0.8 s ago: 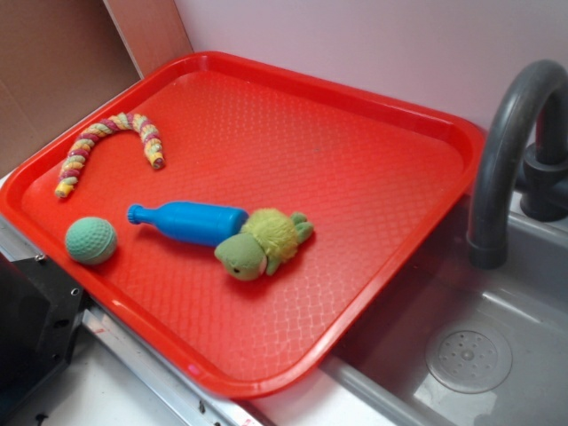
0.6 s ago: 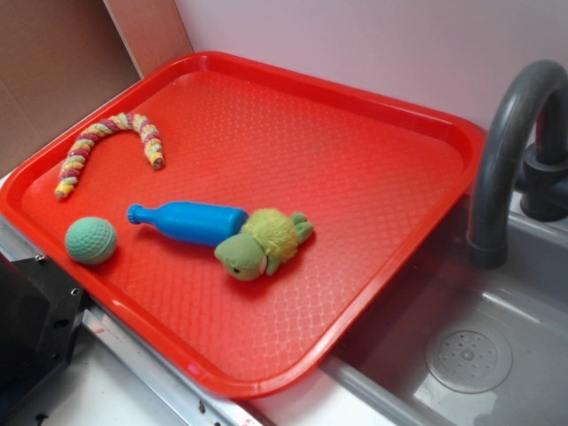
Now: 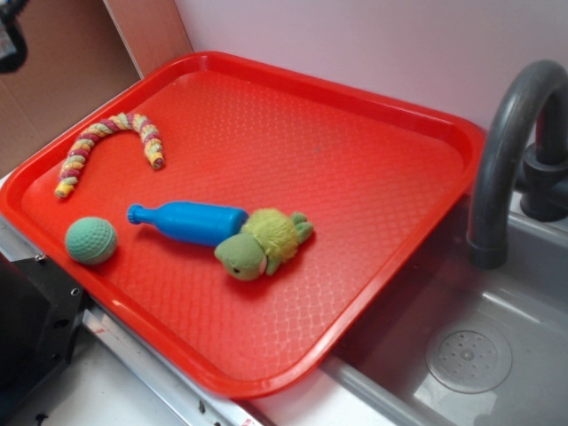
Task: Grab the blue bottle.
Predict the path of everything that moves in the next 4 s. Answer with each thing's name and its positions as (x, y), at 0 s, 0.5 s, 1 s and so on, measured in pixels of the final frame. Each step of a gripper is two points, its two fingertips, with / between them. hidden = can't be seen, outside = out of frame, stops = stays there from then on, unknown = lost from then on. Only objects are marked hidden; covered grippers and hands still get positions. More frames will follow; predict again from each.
blue plastic bottle: (190, 223) (190, 223) (190, 223) (190, 223) (190, 223) (193, 221) (153, 153) (103, 68) (73, 18)
robot's right gripper: (3, 18)/(19, 53) (90, 64)/(68, 126) (139, 112)/(120, 166) (199, 158)/(174, 209) (204, 199)/(174, 249) (212, 218)/(186, 269) (217, 225)/(197, 268) (156, 101)/(161, 139) outside

